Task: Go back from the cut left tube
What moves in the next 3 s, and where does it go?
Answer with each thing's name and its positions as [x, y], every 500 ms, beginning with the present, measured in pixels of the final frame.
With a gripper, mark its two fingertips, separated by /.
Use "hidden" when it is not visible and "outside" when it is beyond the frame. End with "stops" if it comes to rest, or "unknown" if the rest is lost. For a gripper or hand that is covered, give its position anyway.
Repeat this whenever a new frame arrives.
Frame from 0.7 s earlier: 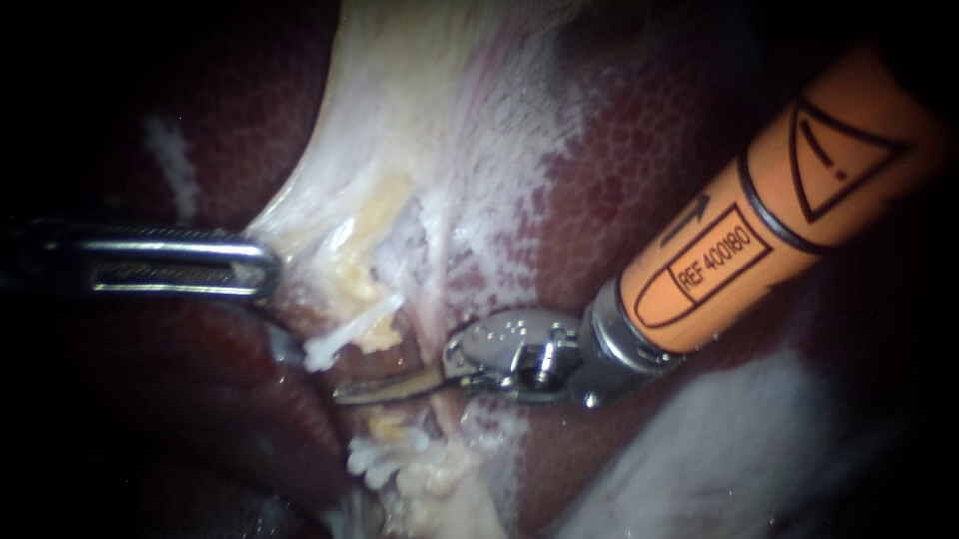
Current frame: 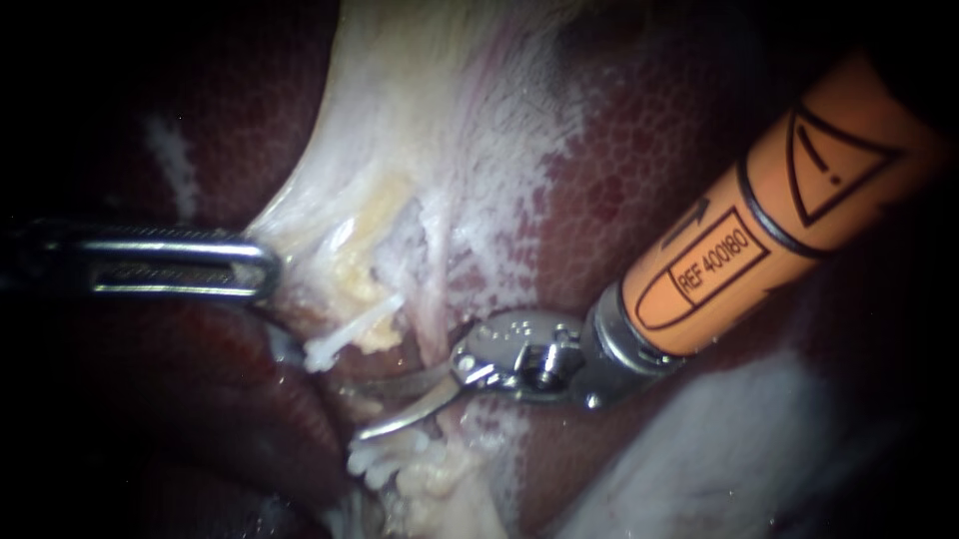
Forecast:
left gripper (grasping forceps): [276, 260]/[274, 287] [276, 261]/[274, 289] [277, 262]/[274, 290] [280, 262]/[277, 290] [295, 259]/[292, 287] [310, 257]/[307, 285] [319, 256]/[316, 283]
right gripper (curved scissors): [339, 388]/[355, 437] [409, 355]/[432, 415] [480, 323]/[508, 393] [539, 293]/[571, 374] [553, 278]/[579, 366] [567, 264]/[587, 358] [575, 255]/[592, 353]

